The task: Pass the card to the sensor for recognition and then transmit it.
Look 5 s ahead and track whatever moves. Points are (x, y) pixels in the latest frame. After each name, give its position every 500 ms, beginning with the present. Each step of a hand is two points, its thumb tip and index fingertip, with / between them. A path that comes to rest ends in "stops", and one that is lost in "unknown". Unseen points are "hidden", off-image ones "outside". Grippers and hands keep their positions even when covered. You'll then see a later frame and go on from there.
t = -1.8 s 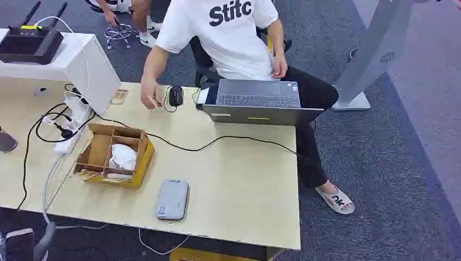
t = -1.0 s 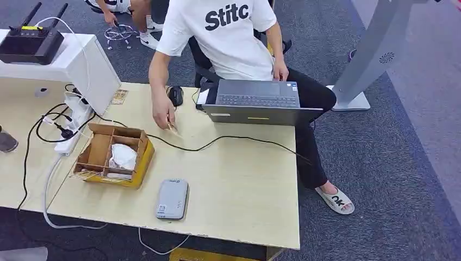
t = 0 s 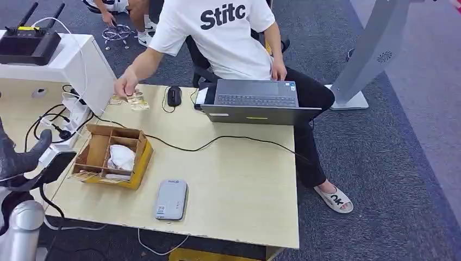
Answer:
gold patterned card: (138, 102) (79, 112) (92, 121) (109, 132) (125, 144) (144, 158) (162, 179) (156, 191) (141, 187) (115, 166) (76, 141)
robot hand: (48, 132)/(0, 97) (74, 137)/(30, 93) (86, 143)/(51, 96) (102, 144)/(78, 112) (118, 146)/(105, 128) (137, 151)/(134, 144) (155, 169)/(158, 164) (151, 183)/(156, 181) (135, 180)/(140, 178) (106, 158)/(111, 155) (67, 133)/(71, 128)
human hand on the left: (130, 93)/(124, 97) (78, 99)/(70, 102) (91, 110)/(85, 114) (116, 106)/(110, 111) (141, 102)/(135, 108) (162, 100)/(156, 106) (164, 102)/(159, 108) (164, 103)/(160, 108) (154, 105)/(149, 112) (129, 111)/(121, 118) (99, 120)/(79, 131)

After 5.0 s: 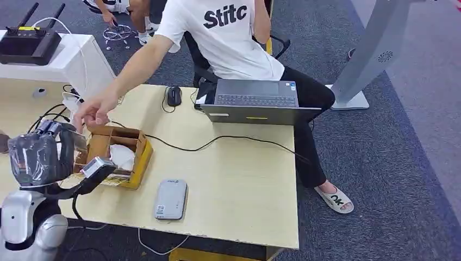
gold patterned card: (76, 141) (82, 127) (94, 114) (130, 106) (147, 102) stops
robot hand: (67, 133)/(71, 128) (72, 124)/(74, 116) (80, 122)/(77, 105) (98, 147)/(82, 103) (105, 161)/(86, 109) (104, 183)/(95, 136) (105, 198)/(99, 154) (106, 200)/(95, 158) (105, 198)/(94, 157) (104, 194)/(93, 154) (106, 194)/(96, 155)
human hand on the left: (99, 120)/(79, 131) (93, 115)/(78, 119) (96, 110)/(86, 109) (134, 104)/(125, 109) (189, 81)/(185, 88) (214, 66)/(212, 73) (209, 59)/(206, 65) (202, 51)/(199, 57) (204, 46)/(200, 52) (207, 43)/(203, 48) (207, 40)/(202, 45)
human hand on the right: outside outside (264, 8)/(271, 8) (278, 36)/(286, 38) (286, 50)/(294, 54) (285, 50)/(293, 55) (278, 44)/(286, 50) (271, 40)/(279, 47) (274, 45)/(281, 53) (280, 53)/(285, 61) (277, 53)/(282, 61)

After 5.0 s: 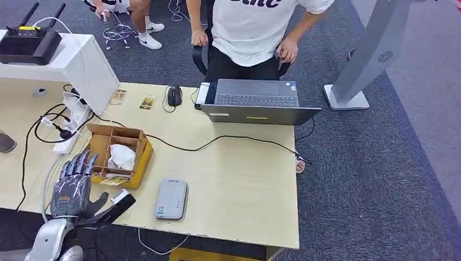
gold patterned card: (113, 180) (113, 180) (113, 180) (113, 180) (113, 180) (113, 181) (91, 169) (63, 151) (59, 130) (91, 111) (109, 100)
robot hand: (106, 194)/(96, 155) (105, 195)/(95, 156) (105, 195)/(96, 157) (106, 191)/(97, 162) (106, 186)/(100, 172) (105, 185)/(105, 175) (81, 172)/(84, 163) (52, 153)/(56, 144) (55, 134)/(55, 124) (87, 131)/(77, 124) (64, 176)/(29, 184)
human hand on the left: (207, 40)/(202, 45) (207, 37)/(202, 43) (206, 35)/(201, 41) (184, 59)/(176, 63) (147, 104)/(136, 107) (140, 124)/(128, 128) (133, 112)/(126, 116) (99, 107)/(90, 113) (64, 115)/(49, 120) (87, 105)/(77, 106) (111, 93)/(104, 91)
human hand on the right: (277, 53)/(282, 61) (276, 54)/(280, 62) (273, 56)/(277, 65) (250, 65)/(252, 73) (220, 75)/(218, 81) (221, 75)/(218, 81) (220, 76)/(216, 82) (220, 77)/(215, 82) (220, 77)/(215, 82) (218, 77)/(213, 82) (211, 77)/(206, 82)

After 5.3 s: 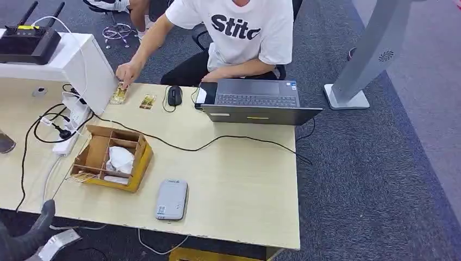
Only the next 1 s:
human hand on the left: (125, 85)/(120, 81) (126, 92)/(114, 94) (125, 96)/(117, 101)
human hand on the right: (207, 76)/(202, 81) (191, 79)/(185, 84) (191, 80)/(185, 85)

